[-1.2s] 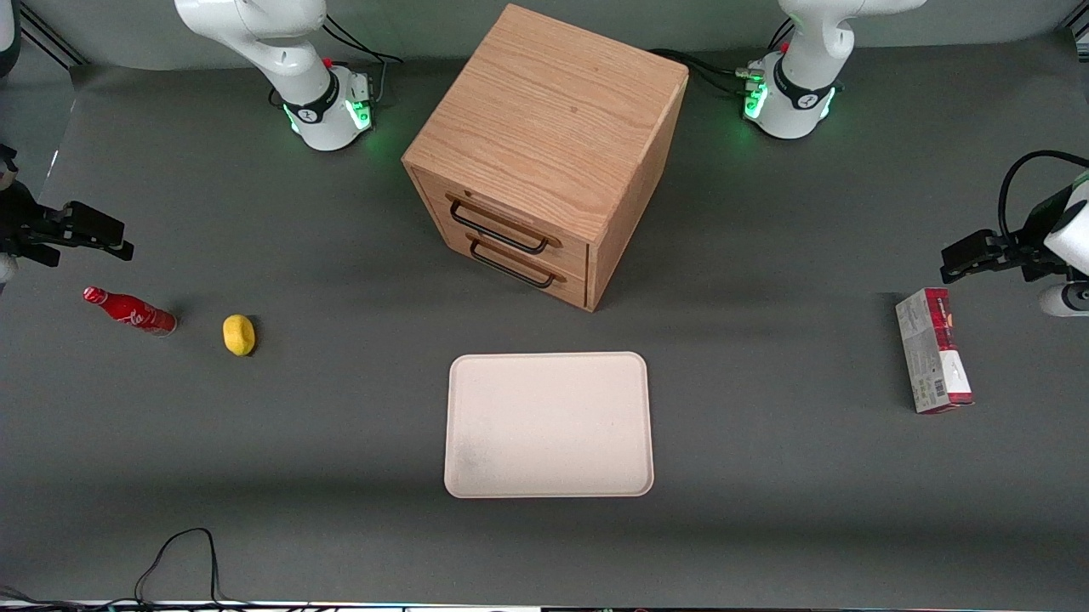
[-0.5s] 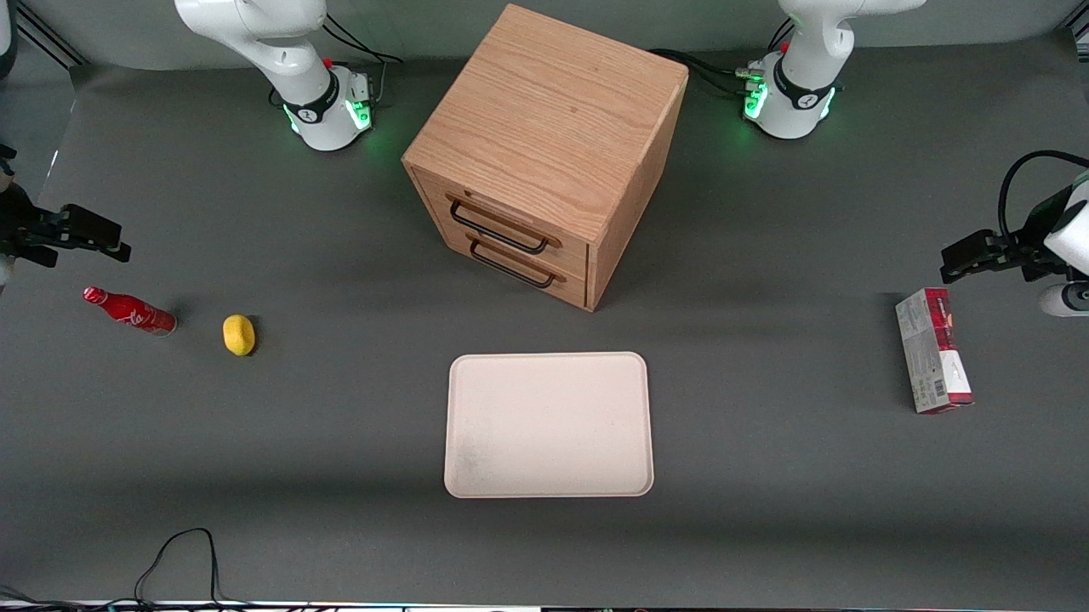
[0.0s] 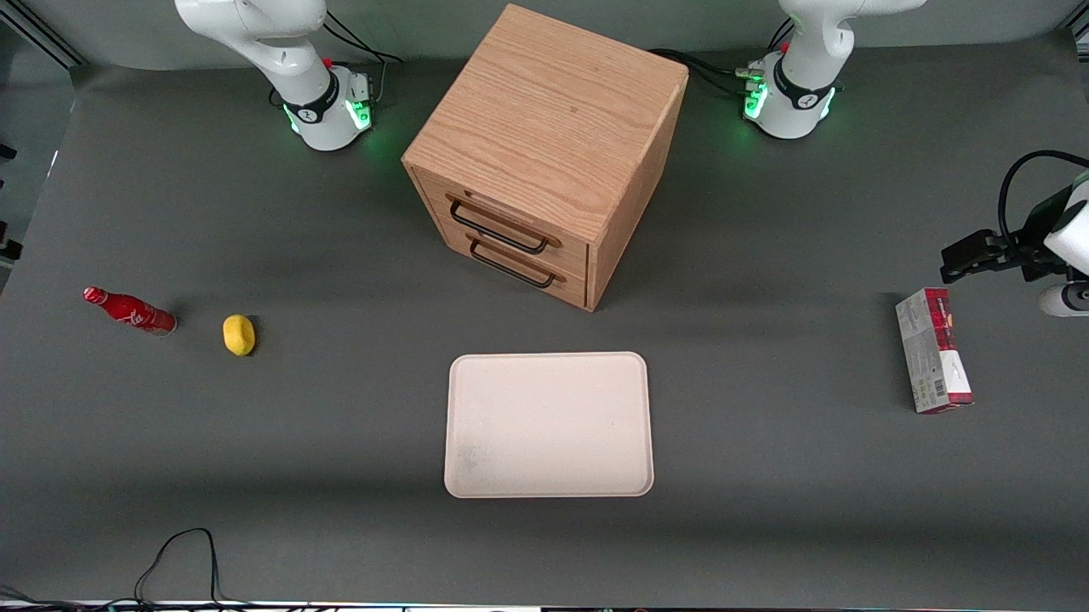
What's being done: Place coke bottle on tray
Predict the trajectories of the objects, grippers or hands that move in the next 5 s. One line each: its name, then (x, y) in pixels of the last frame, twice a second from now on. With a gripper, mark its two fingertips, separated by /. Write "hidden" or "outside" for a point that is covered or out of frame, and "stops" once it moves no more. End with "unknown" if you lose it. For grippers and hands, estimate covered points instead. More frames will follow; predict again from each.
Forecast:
red coke bottle: (134, 311) (134, 311) (134, 311) (134, 311) (134, 311) (135, 311) (136, 311) (111, 313) (48, 311) (5, 292) (129, 322)
gripper: outside/(17, 254) outside outside/(30, 254) (52, 296)/(101, 287) (74, 312)/(121, 302) (74, 304)/(120, 295) (90, 305)/(118, 299) (98, 305)/(113, 302) outside/(3, 294) outside (68, 312)/(92, 298)

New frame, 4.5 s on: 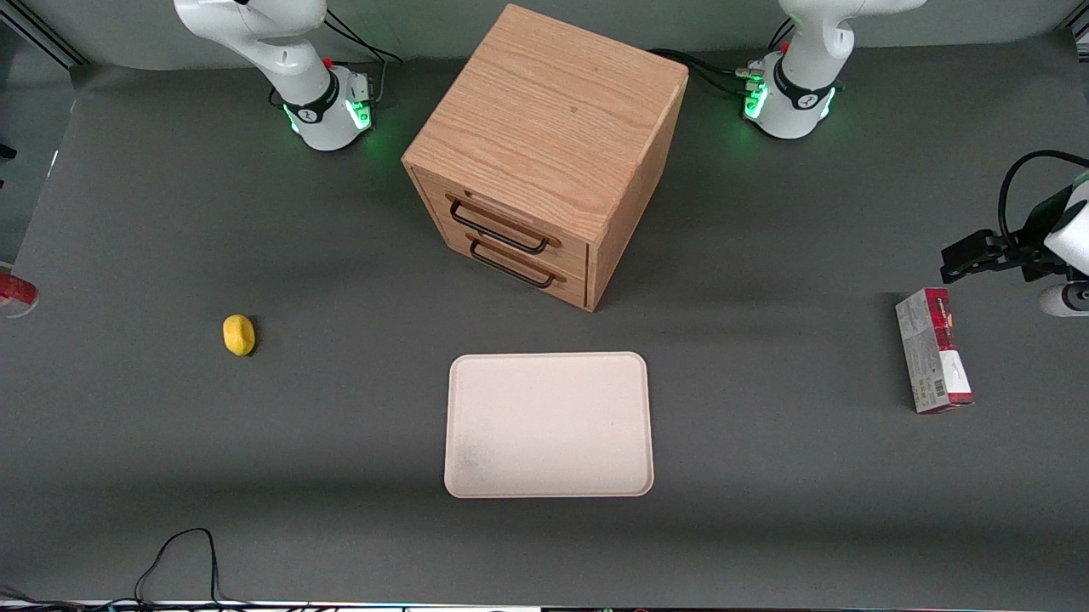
red coke bottle: (3, 291) (142, 325) (265, 364) (387, 404) (464, 434) stops
gripper: outside (89, 315)/(113, 301) (332, 334)/(351, 319) (409, 366)/(428, 351) (446, 431)/(461, 419) (455, 435)/(469, 423) (443, 442)/(480, 414) (430, 440)/(477, 404) (361, 367)/(419, 327) (263, 340)/(332, 305) (123, 314)/(197, 293)

